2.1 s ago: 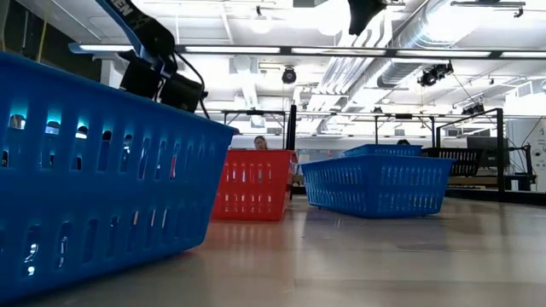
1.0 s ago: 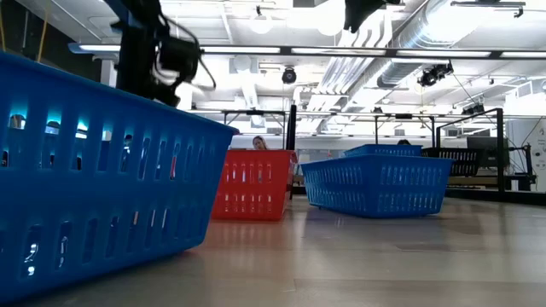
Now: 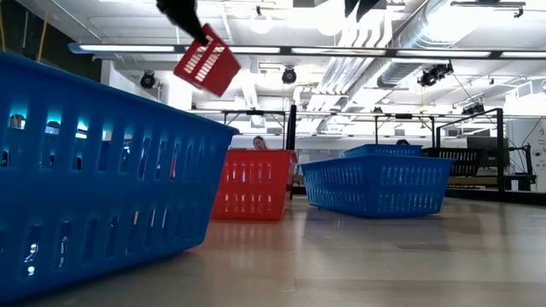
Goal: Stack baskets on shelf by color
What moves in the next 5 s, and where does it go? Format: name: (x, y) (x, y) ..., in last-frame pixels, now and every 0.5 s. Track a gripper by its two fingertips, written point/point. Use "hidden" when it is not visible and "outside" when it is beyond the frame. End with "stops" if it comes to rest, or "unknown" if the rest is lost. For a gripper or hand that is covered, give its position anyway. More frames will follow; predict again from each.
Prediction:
red plastic basket: (207, 61) (243, 27) (245, 36) (249, 41) (253, 47) (254, 50) (253, 48) (251, 46) (252, 48) (254, 52) (264, 56)
robot's left gripper: (206, 43)/(206, 43) (237, 4)/(237, 4) (240, 17)/(240, 17) (234, 57)/(234, 57) (234, 61)/(234, 61) (233, 54)/(233, 54) (234, 48)/(234, 48) (239, 43)/(239, 43) (245, 43)/(244, 45) (250, 39)/(244, 51) (248, 36)/(242, 54)
robot's right gripper: (347, 20)/(355, 22) (344, 8)/(352, 11) outside/(317, 2) outside/(302, 0) (284, 4)/(297, 14) (274, 14)/(290, 25) (269, 25)/(283, 35) (274, 36)/(283, 42) (278, 40)/(278, 40) (283, 46)/(283, 46) (288, 53)/(288, 53)

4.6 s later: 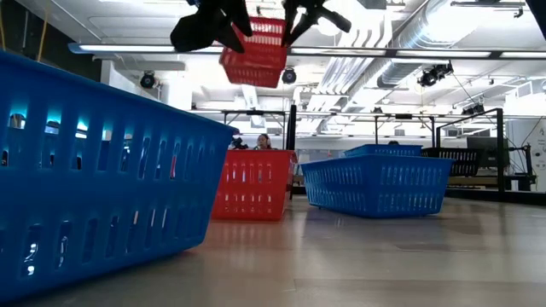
red plastic basket: (254, 53) (266, 57) (283, 58) (304, 57) (315, 69) (320, 90) (325, 111) (330, 131) (326, 141) (323, 147) (323, 151)
robot's left gripper: (249, 37)/(243, 52) (248, 33)/(243, 52) (245, 14)/(245, 32) outside/(226, 11) (215, 20)/(221, 24) (217, 50)/(222, 44) (208, 75)/(213, 71) stops
robot's right gripper: (284, 49)/(284, 49) (290, 55)/(290, 55) (308, 53)/(308, 53) (325, 50)/(325, 50) (334, 63)/(334, 63) (346, 80)/(346, 80) (344, 110)/(344, 110) (346, 126)/(346, 126) (343, 134)/(343, 134) (338, 141)/(338, 141) (338, 147)/(338, 147)

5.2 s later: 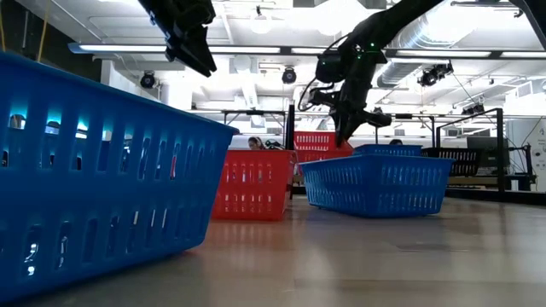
robot's left gripper: (208, 74)/(214, 70) (209, 74)/(214, 70) (209, 74)/(214, 70) (209, 74)/(214, 70) (198, 72)/(203, 67) (201, 59)/(204, 50) (200, 43)/(201, 29) (192, 30)/(195, 10) (183, 17)/outside (180, 13)/outside (179, 13)/outside
robot's right gripper: (339, 147)/(339, 147) (337, 147)/(338, 147) (333, 146)/(343, 149) (333, 121)/(342, 125) (340, 87)/(348, 93) (386, 67)/(394, 73) (471, 37)/(479, 44) outside outside outside outside

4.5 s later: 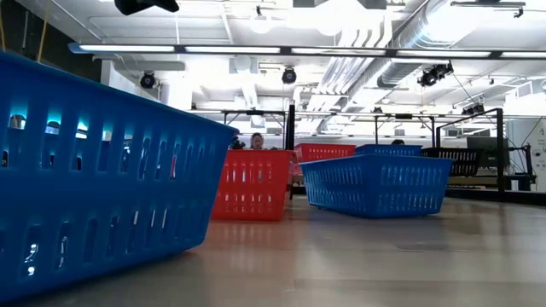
black plastic basket: hidden hidden hidden hidden hidden (445, 67) (439, 70) (429, 75) (432, 91) (430, 113) (433, 127)
robot's left gripper: (180, 13)/outside (179, 13)/outside (180, 14)/outside (187, 18)/outside (193, 23)/(201, 8) (198, 34)/(205, 25) (198, 50)/(204, 49) (205, 56)/(209, 54) stops
robot's right gripper: outside outside outside outside outside (499, 65)/(499, 65) (447, 74)/(447, 74) (445, 67)/(445, 67) (454, 83)/(454, 83) (450, 105)/(450, 105) (452, 118)/(452, 118)

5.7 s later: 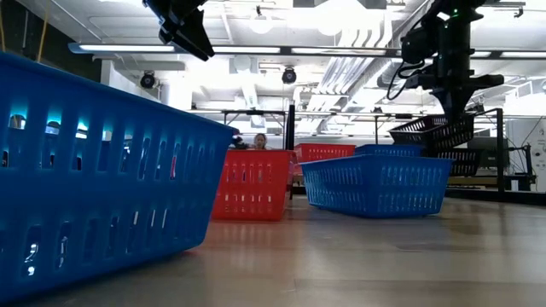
black plastic basket: (433, 135) (443, 148) (449, 158) stops
blue plastic basket: (94, 179) (94, 179) (94, 179) (94, 179) (94, 179) (94, 179) (94, 179) (94, 179) (94, 179) (92, 180) (101, 122)
robot's left gripper: (206, 58)/(212, 55) (206, 58)/(212, 55) (210, 55)/(216, 51) (207, 59)/(212, 50) (189, 37)/(181, 22) outside outside (3, 67)/outside (3, 129)/outside (3, 188)/(5, 179) (19, 160)/(20, 158)
robot's right gripper: (453, 123)/(453, 123) (452, 124)/(455, 124) (447, 117)/(452, 117) (427, 96)/(432, 97) (419, 86)/(425, 87) (414, 79)/(420, 81) (412, 76)/(417, 78) (411, 76)/(416, 78) (410, 76)/(415, 78) (410, 76)/(415, 78) (414, 70)/(418, 73)

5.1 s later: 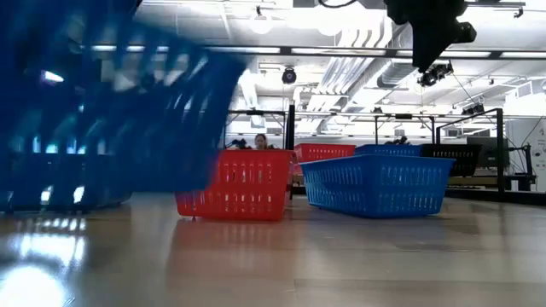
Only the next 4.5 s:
blue plastic basket: (102, 111) (214, 51) (294, 35) (310, 72) (308, 82) (314, 77) (318, 73) (322, 71) (334, 69) (329, 80)
robot's left gripper: (40, 130)/(41, 128) (201, 35)/(202, 35) (280, 43)/(280, 43) (285, 71)/(285, 71) (286, 75)/(286, 74) (284, 69)/(285, 69) (285, 67)/(286, 67) (290, 64)/(291, 64) (301, 58)/(302, 58) (298, 63)/(302, 60)
robot's right gripper: (416, 67)/(420, 70) (418, 28)/(418, 35) (420, 0)/(418, 9) outside outside (342, 40)/(331, 40) (332, 64)/(326, 62) (334, 68)/(328, 68) (338, 82)/(334, 81) (337, 82)/(337, 82)

